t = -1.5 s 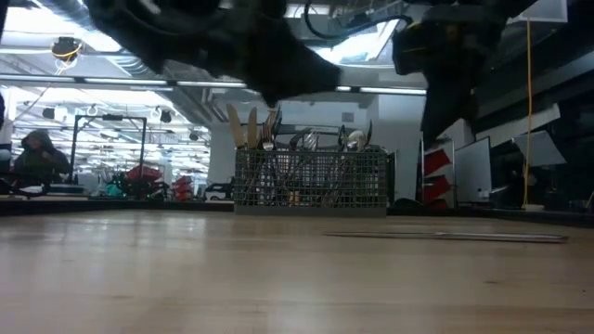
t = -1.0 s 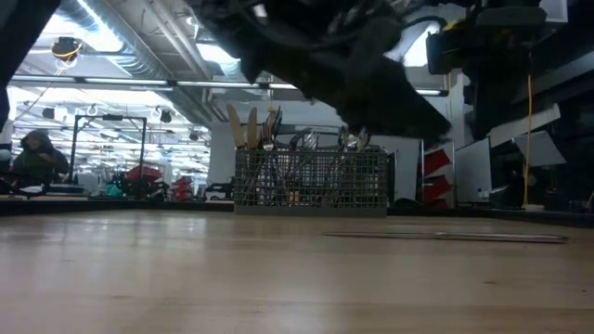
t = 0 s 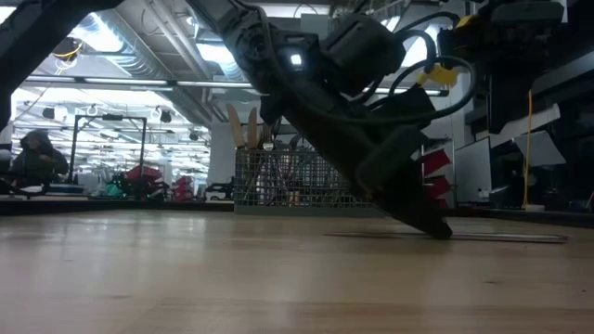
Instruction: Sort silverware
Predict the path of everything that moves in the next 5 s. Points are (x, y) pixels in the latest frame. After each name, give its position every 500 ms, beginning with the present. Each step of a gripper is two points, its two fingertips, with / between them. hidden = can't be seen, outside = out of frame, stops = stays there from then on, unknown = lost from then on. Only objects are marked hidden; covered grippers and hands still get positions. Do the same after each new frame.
silver table knife: (445, 237) (384, 234) (323, 232) (294, 230) (290, 227) (291, 225) (296, 227) stops
robot's left gripper: (436, 241)/(442, 243) (404, 261)/(406, 263) (310, 237)/(309, 238) (276, 242)/(274, 243) (281, 232)/(280, 232) (284, 220)/(284, 220) (288, 217)/(288, 217) (276, 218)/(276, 218) (265, 211)/(265, 211) (253, 176)/(253, 176) (263, 195)/(262, 195)
robot's right gripper: (500, 127)/(498, 133) (500, 127)/(498, 133) (500, 128)/(498, 133) (500, 128)/(498, 133) (498, 128)/(496, 133) (486, 126)/(484, 131) (484, 125)/(482, 131) (457, 135)/(455, 141) (418, 141)/(416, 149) (381, 138)/(376, 151) (352, 180)/(350, 192)

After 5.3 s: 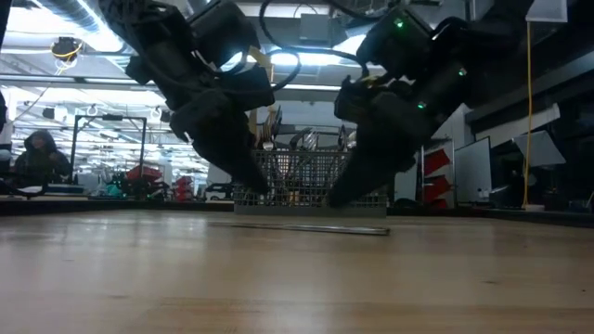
silver table knife: (298, 228) (298, 228) (297, 228) (296, 227) (295, 226) (294, 222) (290, 212) (273, 179) (260, 125) (261, 84) (264, 82)
robot's left gripper: (267, 192)/(264, 192) (252, 200)/(248, 200) (217, 218)/(212, 219) (209, 220)/(202, 221) (201, 218)/(195, 218) (166, 173)/(159, 169) (152, 160)/(147, 154) (162, 133)/(158, 126) (161, 71)/(160, 57) (187, 65)/(189, 56) (191, 80)/(198, 78)
robot's right gripper: (332, 200)/(333, 206) (289, 203)/(295, 204) (288, 226)/(294, 224) (301, 241)/(303, 240) (294, 233)/(296, 233) (294, 232)/(296, 232) (281, 215)/(282, 215) (255, 176)/(257, 176) (249, 123)/(251, 123) (258, 81)/(260, 80) (266, 78)/(268, 76)

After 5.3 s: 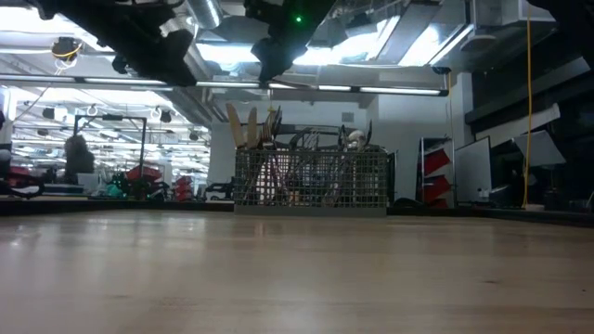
silver table knife: (264, 82) (264, 82) (264, 82) (264, 82) (262, 81) (259, 80) (257, 81) (254, 83) (249, 85) (241, 86) (233, 88)
robot's left gripper: (188, 83)/(196, 83) (179, 69)/(182, 60) (180, 79)/(185, 65) (194, 84)/(200, 69) (210, 80)/(215, 64) (227, 76)/(232, 61) (233, 75)/(235, 72) (233, 74)/(233, 73) (217, 36)/(217, 36) (207, 56)/(207, 56) (230, 71)/(230, 71)
robot's right gripper: (266, 77)/(268, 76) (266, 77)/(268, 76) (265, 77)/(267, 76) (265, 78)/(267, 76) (264, 77)/(266, 75) (260, 76)/(262, 74) (260, 76)/(262, 74) (260, 77)/(262, 75) (298, 57)/(300, 55) (357, 15)/(358, 15) outside

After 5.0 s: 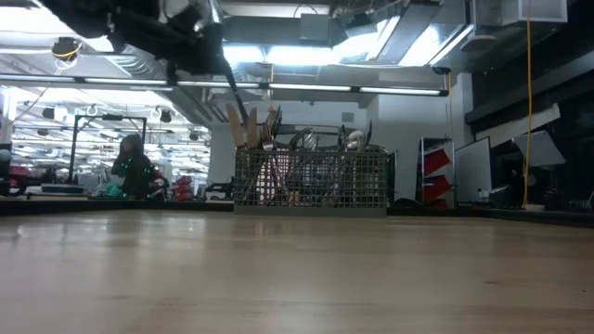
silver table knife: (233, 88) (242, 112) (252, 137) (254, 157) stops
robot's left gripper: (230, 71)/(230, 71) (251, 93)/(251, 93) (260, 122)/(260, 122) (254, 122)/(260, 120) (208, 75)/(213, 71) (176, 65)/(176, 58) (155, 43)/(151, 34) (159, 78)/(153, 71) (165, 98)/(162, 95) stops
robot's right gripper: outside (423, 18)/(424, 20) (439, 85)/(440, 89) (450, 102)/(451, 106) (460, 112)/(461, 115) (467, 116)/(468, 119) (470, 126)/(471, 129) (467, 132)/(468, 135) (468, 133)/(468, 136) (468, 132)/(468, 135) (463, 119)/(463, 121)

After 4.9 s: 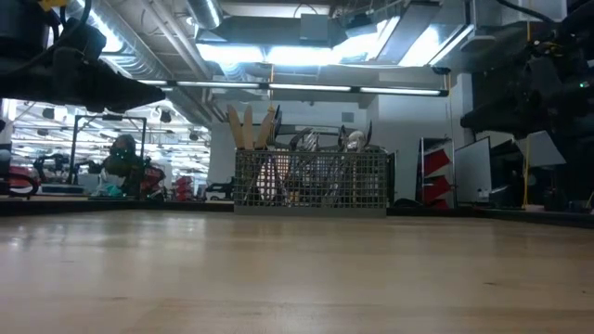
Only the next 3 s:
robot's right gripper: (465, 124)/(465, 126) (465, 117)/(464, 119) (468, 112)/(467, 114) (474, 125)/(473, 127) stops

